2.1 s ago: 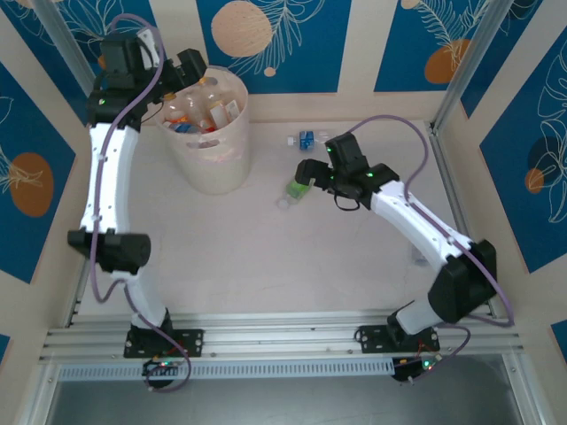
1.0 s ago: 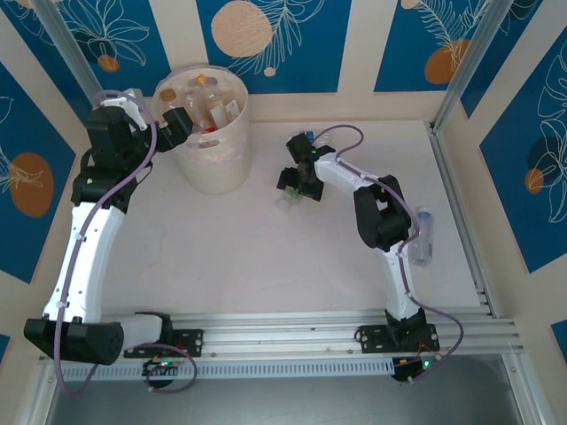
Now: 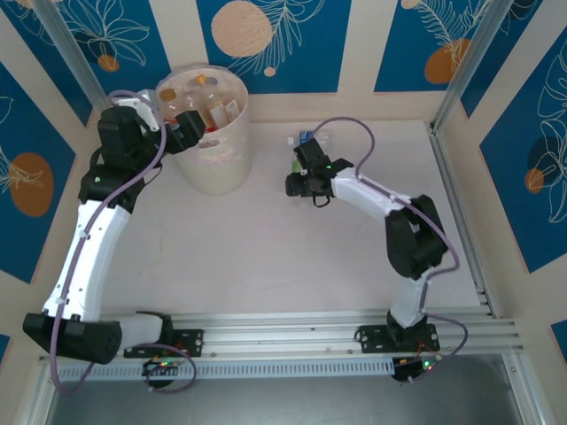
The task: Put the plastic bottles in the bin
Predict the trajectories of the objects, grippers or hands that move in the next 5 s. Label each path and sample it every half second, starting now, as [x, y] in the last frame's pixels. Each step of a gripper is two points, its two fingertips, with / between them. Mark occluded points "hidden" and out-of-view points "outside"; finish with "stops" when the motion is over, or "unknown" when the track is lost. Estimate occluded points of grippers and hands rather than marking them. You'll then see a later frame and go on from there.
green-label plastic bottle: [301, 177] [283, 158] [278, 153] [279, 150] [279, 148] [278, 147] [276, 138] [218, 93] [187, 92] [189, 109] [193, 115]
robot's left gripper: [169, 129]/[199, 118] [243, 134]/[269, 130] [253, 130]/[279, 129] [255, 133]/[278, 133] [266, 137]/[283, 137] [270, 136]/[280, 136] [268, 124]/[278, 123] [205, 76]/[217, 73] [161, 81]/[174, 77] [179, 102]/[190, 95] [180, 112]/[193, 104]
robot's right gripper: [292, 188]/[308, 187] [272, 167]/[289, 163] [266, 164]/[283, 158] [266, 160]/[283, 153] [263, 161]/[280, 155] [262, 159]/[279, 153] [257, 161]/[286, 150] [275, 160]/[306, 149] [283, 169]/[315, 161] [295, 169]/[328, 165] [313, 167]/[346, 171]

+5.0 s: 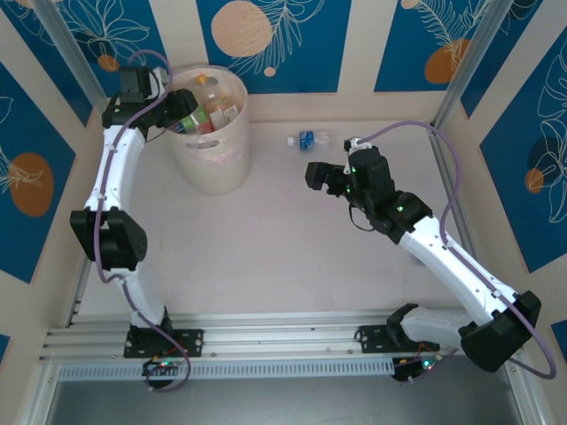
clear unlabelled plastic bottle: [423, 236] [423, 236] [423, 236] [423, 236] [423, 236] [416, 235] [401, 222] [377, 195] [337, 178] [317, 173] [315, 172]
robot's left gripper: [181, 112]/[193, 104] [158, 101]/[181, 90] [150, 102]/[181, 89] [155, 134]/[188, 126] [167, 143]/[199, 138] [170, 140]/[202, 134] [174, 140]/[205, 135] [197, 132]/[228, 129] [259, 129]/[287, 131] [293, 134]/[311, 140] [306, 137]/[318, 141]
robot's right gripper: [313, 167]/[346, 170] [329, 170]/[361, 178] [366, 176]/[397, 191] [410, 202]/[434, 226] [414, 216]/[437, 238] [402, 224]/[426, 241] [391, 223]/[405, 229] [369, 188]/[383, 191] [320, 174]/[333, 169] [301, 174]/[313, 167] [298, 173]/[311, 166]

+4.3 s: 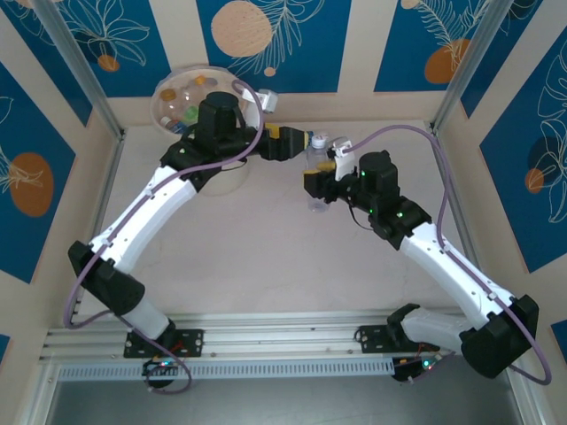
clear unlabelled plastic bottle: [318, 174] [316, 172] [314, 171] [312, 167] [310, 161] [308, 154] [286, 137] [234, 102] [207, 89] [213, 102] [213, 106]
robot's left gripper: [284, 132]/[307, 138] [302, 134]/[315, 139] [310, 140]/[320, 144] [312, 139]/[321, 143] [316, 140]/[319, 141] [315, 138]/[318, 139] [273, 96]/[277, 96] [185, 48]/[189, 47] [191, 66]/[195, 63] [190, 83]/[198, 75] [174, 83]/[188, 73]
robot's right gripper: [304, 173]/[317, 166] [299, 174]/[311, 167] [298, 171]/[310, 164] [298, 171]/[310, 163] [298, 171]/[310, 164] [292, 172]/[315, 159] [298, 170]/[327, 155] [310, 169]/[341, 155] [314, 171]/[346, 160] [312, 161]/[346, 157] [317, 139]/[349, 142]

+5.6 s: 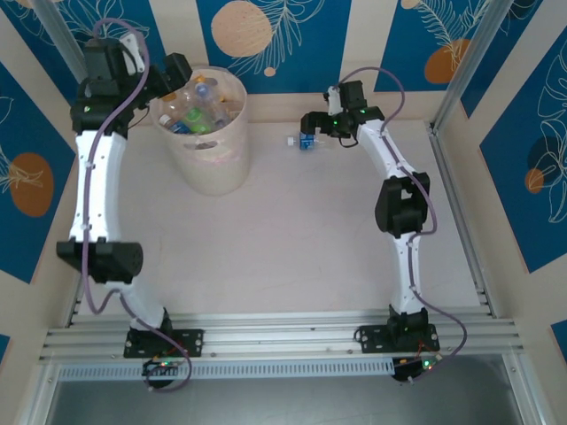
blue-label plastic bottle: [311, 140] [311, 140] [308, 140] [299, 138] [298, 138] [298, 140] [289, 134] [278, 127] [266, 120] [265, 119] [260, 111]
robot's left gripper: [156, 80]/[185, 66] [150, 112]/[181, 100] [157, 122]/[187, 112] [157, 122]/[187, 112] [156, 123]/[187, 113] [157, 124]/[187, 114] [160, 125]/[189, 114] [200, 112]/[226, 103] [244, 99]/[262, 94] [250, 97]/[257, 94] [252, 91]/[256, 90]
robot's right gripper: [304, 127]/[329, 128] [306, 128]/[328, 128] [303, 132]/[324, 132] [286, 154]/[308, 149] [290, 154]/[312, 148] [294, 154]/[308, 150] [297, 135]/[312, 131] [282, 138]/[297, 131] [261, 142]/[276, 132] stops

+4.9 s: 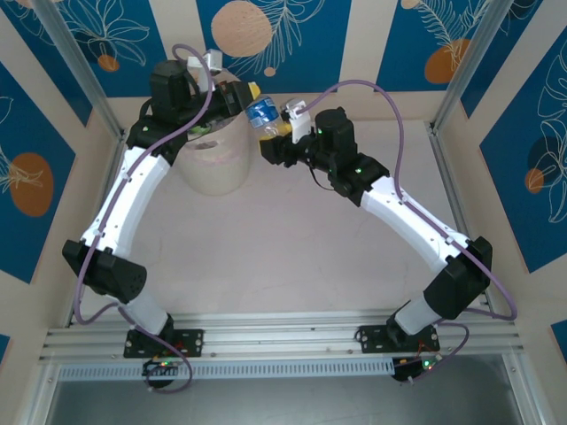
blue-label plastic bottle: [264, 117] [243, 86] [229, 71] [225, 80] [222, 88] [227, 89] stops
robot's left gripper: [252, 93]/[256, 91] [242, 62]/[246, 61] [198, 48]/[202, 46] [200, 60]/[205, 57] [202, 67]/[213, 63] [191, 72]/[208, 66] [198, 74]/[216, 70] [218, 60]/[230, 60] [225, 73]/[236, 74] [223, 76]/[237, 79] [200, 51]/[227, 54]
robot's right gripper: [260, 140]/[275, 130] [253, 141]/[281, 122] [280, 144]/[313, 127] [288, 157]/[322, 144] [289, 159]/[323, 146] [289, 159]/[323, 146] [289, 158]/[323, 146] [289, 159]/[323, 147] [291, 160]/[325, 149] [293, 161]/[327, 150] [309, 158]/[345, 149]

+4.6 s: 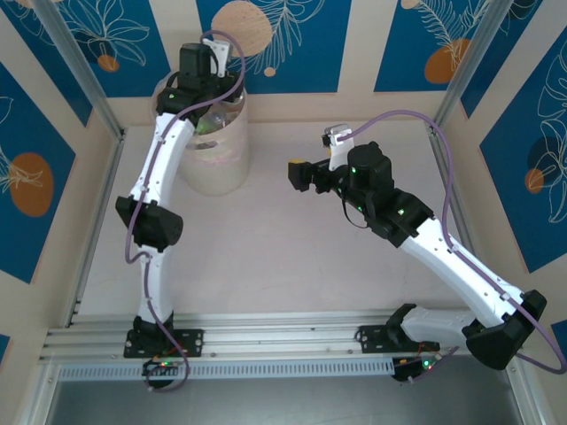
robot's left gripper: [221, 76]/[237, 79] [190, 45]/[219, 48] [144, 124]/[185, 122] [139, 194]/[177, 190] [135, 205]/[170, 199] [149, 207]/[181, 202] [166, 204]/[195, 204] [170, 198]/[199, 199] stops
robot's right gripper: [293, 161]/[328, 150] [316, 158]/[353, 150] [361, 178]/[401, 178] [375, 197]/[413, 198] [374, 192]/[409, 193] [367, 185]/[400, 185] [357, 189]/[388, 188] [353, 179]/[383, 176] [358, 195]/[388, 193] [357, 199]/[385, 198] [357, 198]/[385, 196]

